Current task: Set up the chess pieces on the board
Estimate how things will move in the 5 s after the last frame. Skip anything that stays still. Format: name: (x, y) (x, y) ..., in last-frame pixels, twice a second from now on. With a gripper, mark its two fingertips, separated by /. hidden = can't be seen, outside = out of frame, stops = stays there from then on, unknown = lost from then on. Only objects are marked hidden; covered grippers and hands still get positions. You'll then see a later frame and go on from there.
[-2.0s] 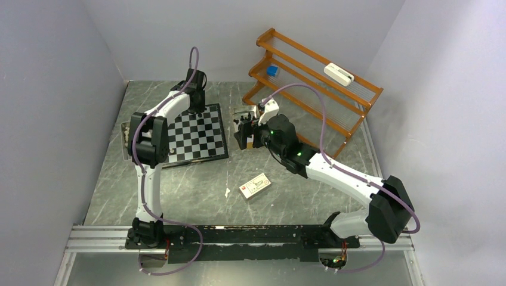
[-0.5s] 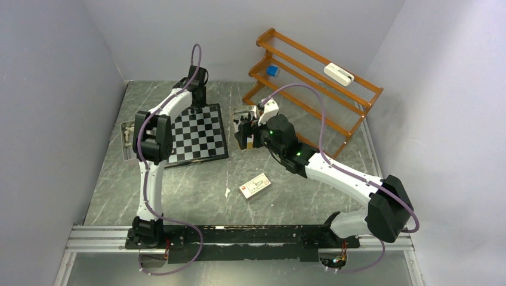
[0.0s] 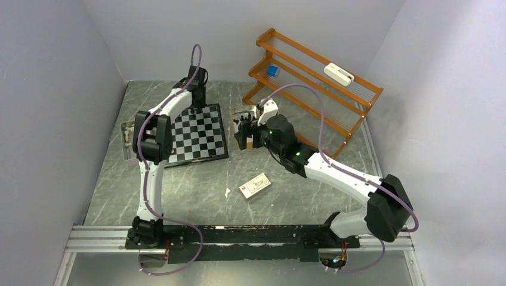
robot's left gripper: (198, 106)/(202, 106) (196, 102)/(206, 103) (187, 90)/(207, 89) (187, 127)/(207, 128) (181, 135)/(202, 137) (171, 132)/(194, 133) (169, 131)/(192, 132) (168, 131)/(192, 132) (167, 131)/(191, 131) (165, 130)/(189, 131) (163, 130)/(187, 130)
robot's right gripper: (235, 134)/(257, 127) (235, 135)/(256, 128) (231, 126)/(253, 122) (239, 111)/(257, 109) (243, 111)/(248, 110) (242, 113)/(246, 112) (240, 115)/(244, 114) (240, 115)/(244, 114) (241, 116)/(243, 115) (228, 103)/(230, 102) (215, 98)/(217, 97)

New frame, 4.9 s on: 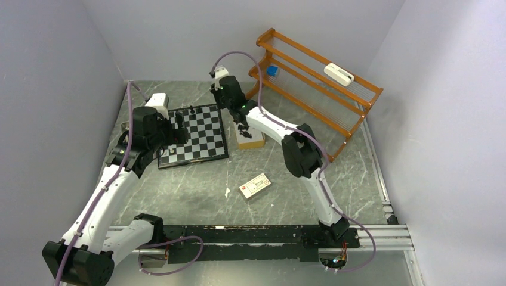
robot's right gripper: (216, 97)/(218, 96) (211, 104)/(213, 103) (211, 105)/(213, 104) (212, 105)/(216, 102) (212, 106)/(215, 104) (212, 105)/(214, 104) (211, 104)/(213, 103) (211, 105)/(213, 104) (209, 107)/(215, 104) (207, 102)/(220, 96) (232, 96)/(240, 94)

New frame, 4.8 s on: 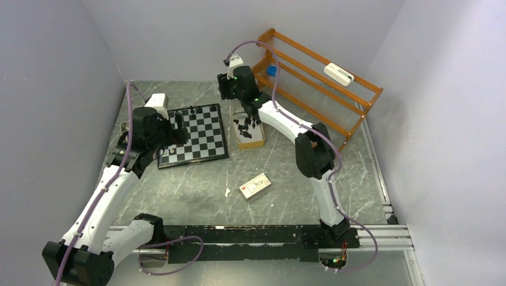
robot's right gripper: (220, 89)/(231, 85) (243, 106)/(249, 104) (247, 114)/(251, 113) (248, 118)/(252, 117) (248, 118)/(251, 117) (248, 118)/(251, 117) (249, 120)/(250, 119) (249, 117)/(250, 117) (233, 111)/(235, 110) (215, 111)/(217, 110) (214, 116)/(216, 115)

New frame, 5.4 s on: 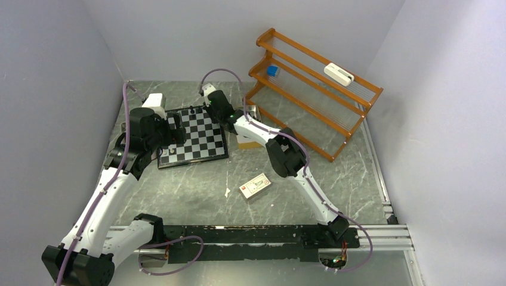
robot's left gripper: (160, 130)/(184, 129) (160, 130)/(184, 129) (160, 130)/(184, 129) (159, 130)/(184, 129) (164, 131)/(187, 129) (204, 102)/(219, 104) (245, 114)/(251, 116) (245, 123)/(251, 125) stops
robot's right gripper: (212, 114)/(214, 113) (213, 114)/(215, 112) (213, 114)/(216, 111) (212, 112)/(218, 108) (219, 102)/(234, 95) (238, 126)/(259, 120) (254, 136)/(274, 130) (261, 137)/(282, 132) stops

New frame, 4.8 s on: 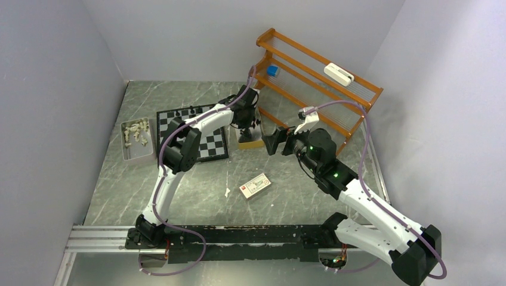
black chess piece: (244, 130) hidden hidden (204, 116) (203, 116) (204, 115) (204, 115) stops
robot's left gripper: (248, 125)/(250, 126) (249, 117)/(250, 118) (228, 104)/(229, 104) (207, 112)/(208, 112) (205, 115)/(207, 115) (207, 114)/(208, 114) (207, 114)/(208, 114) (208, 113)/(209, 113) (207, 112)/(209, 113) (206, 113)/(210, 113) (207, 106)/(212, 107)

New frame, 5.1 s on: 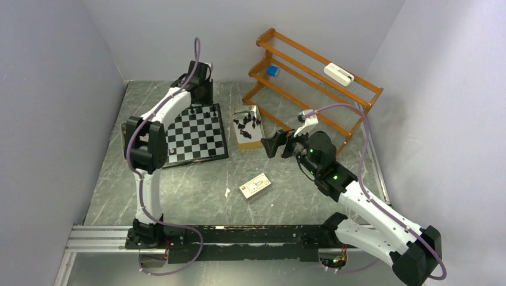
robot's left gripper: (207, 102)/(213, 103) (231, 104)/(236, 105) (210, 102)/(214, 102) (207, 112)/(212, 112) (206, 113)/(210, 113) (212, 108)/(218, 108) (238, 109)/(243, 110) (240, 117)/(245, 118) (244, 113)/(249, 115) (246, 115)/(250, 116) (248, 118)/(250, 118)

